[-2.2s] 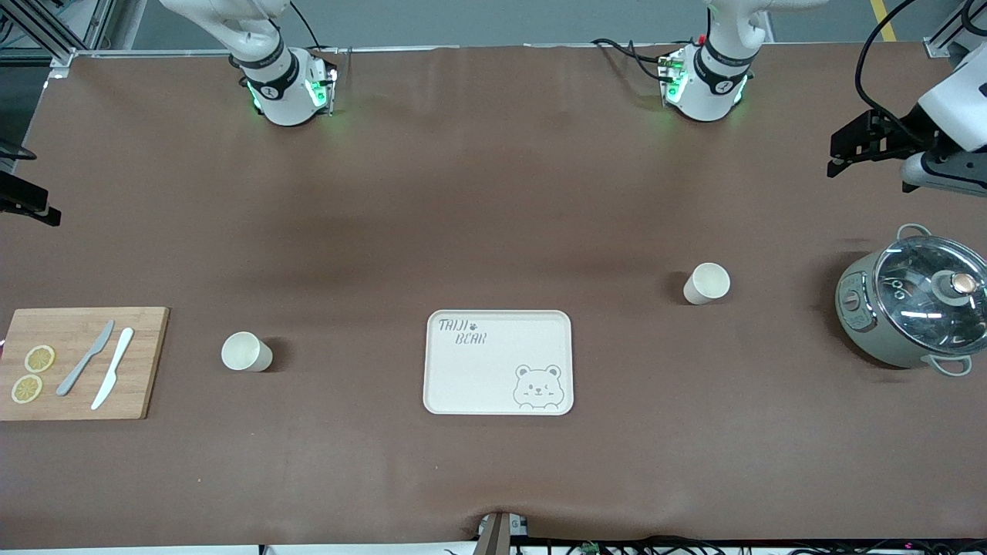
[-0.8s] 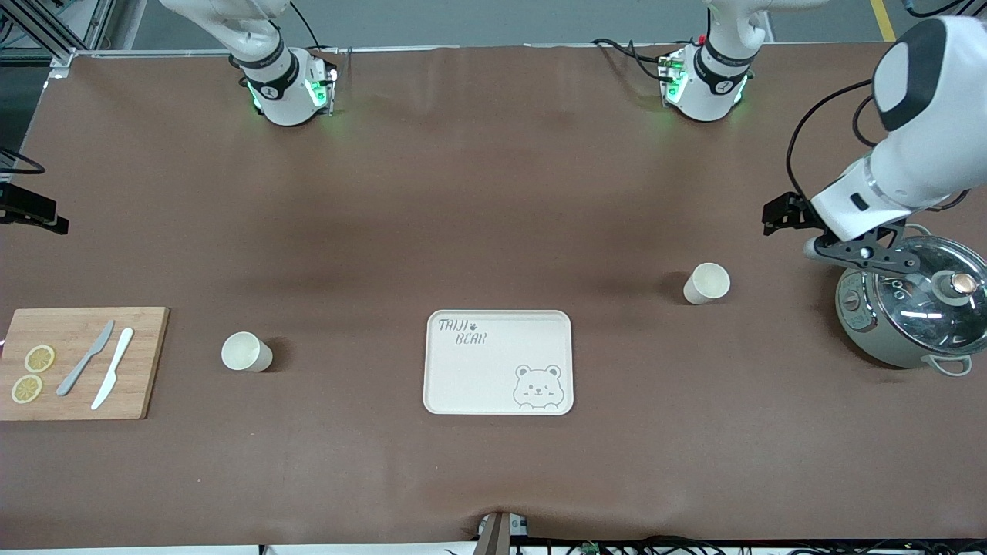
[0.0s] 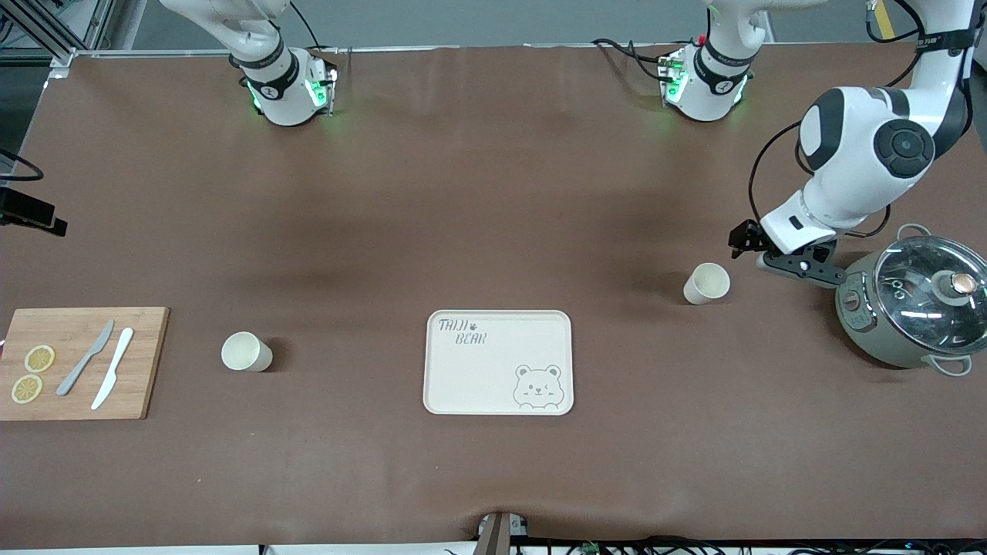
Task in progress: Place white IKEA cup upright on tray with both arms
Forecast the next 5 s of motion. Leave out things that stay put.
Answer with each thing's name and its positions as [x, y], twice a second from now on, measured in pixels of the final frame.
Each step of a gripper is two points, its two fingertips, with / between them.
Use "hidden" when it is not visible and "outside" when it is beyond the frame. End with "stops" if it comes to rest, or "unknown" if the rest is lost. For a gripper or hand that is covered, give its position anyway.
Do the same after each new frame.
white cup: [706, 282] [706, 282] [706, 282] [706, 282] [706, 282] [706, 282] [705, 287] [670, 297] [618, 303] [576, 314] [555, 324]
robot's left gripper: [736, 255]/[782, 268] [726, 265]/[771, 277] [721, 277]/[764, 289] [717, 282]/[759, 294] [713, 288]/[754, 300] [710, 292]/[733, 298] [717, 297]/[719, 297] [684, 305]/[686, 306] [629, 307]/[631, 307] [590, 317]/[592, 316] [561, 326]/[564, 326]
robot's right gripper: [1, 231]/[65, 231] [3, 228]/[67, 225] [2, 227]/[67, 223] [3, 227]/[67, 222] outside/[48, 221] outside/[5, 214] outside/[50, 272] [103, 316]/[147, 334] [149, 333]/[188, 356] [191, 350]/[226, 376] [207, 361]/[239, 388]

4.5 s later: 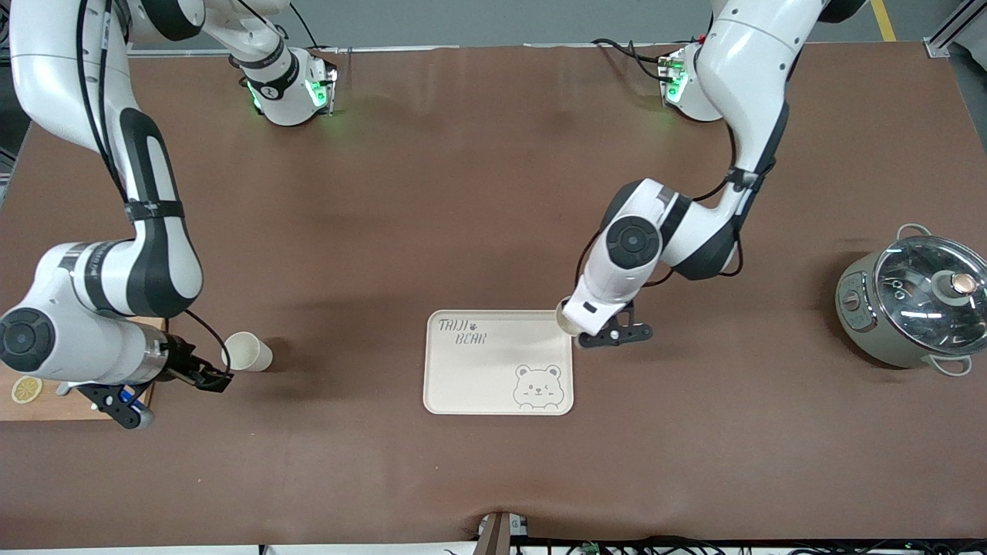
white cup: [575, 315] [554, 325] [541, 335] [537, 345] stops
robot's left gripper: [588, 317]/[590, 317] [561, 326]/[563, 326] [553, 338]/[556, 338] [548, 350]/[550, 350] [547, 354]/[549, 354] [546, 356]/[553, 355] [533, 357]/[568, 351] [535, 349]/[578, 340] [557, 335]/[601, 323] [662, 315]/[715, 304] [759, 308]/[817, 298]
robot's right gripper: [192, 351]/[227, 377] [207, 361]/[240, 388] [217, 364]/[249, 391] [226, 363]/[257, 391] [235, 365]/[265, 392] [239, 363]/[269, 390] [242, 361]/[272, 389] [245, 361]/[274, 388] [246, 360]/[275, 386] [251, 366]/[268, 381] [256, 371]/[261, 376]

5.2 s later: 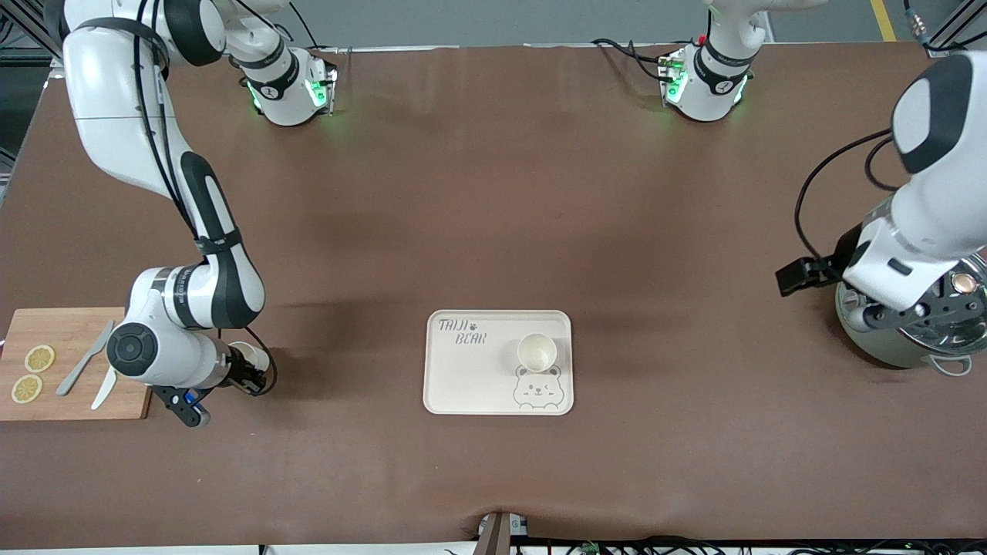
white cup: [244, 359] [244, 356] [245, 356] [250, 356] [275, 350] [345, 342] [394, 340] [440, 338] [447, 344] stops
robot's left gripper: [784, 290]/[844, 283] [815, 234]/[877, 233] [832, 193]/[897, 194] [811, 180]/[880, 188] [785, 182]/[851, 194] stops
robot's right gripper: [256, 371]/[259, 375] [254, 368]/[255, 369] [257, 368]/[258, 369] [260, 370]/[261, 371] [286, 363]/[287, 365] [356, 358]/[357, 359] [417, 350]/[418, 351] [446, 354]/[447, 355] [456, 356]/[457, 357] [458, 356]/[459, 357] [444, 351]/[461, 370]

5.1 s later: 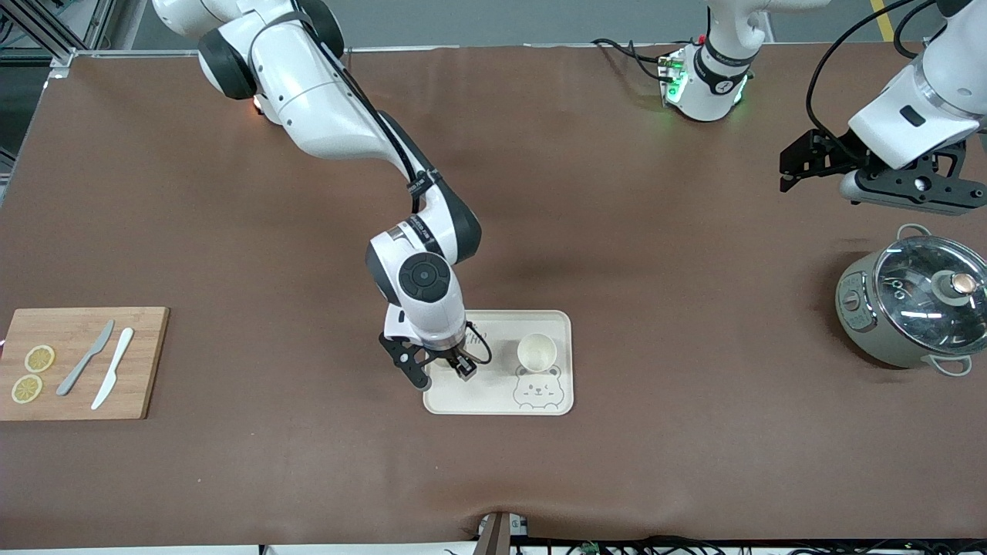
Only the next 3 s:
robot's right gripper: [442, 350]/[462, 372] [434, 338]/[463, 371] [421, 317]/[451, 354] [299, 303]/[342, 337] [110, 297]/[161, 325] [46, 308]/[92, 335] [67, 274]/[117, 285]

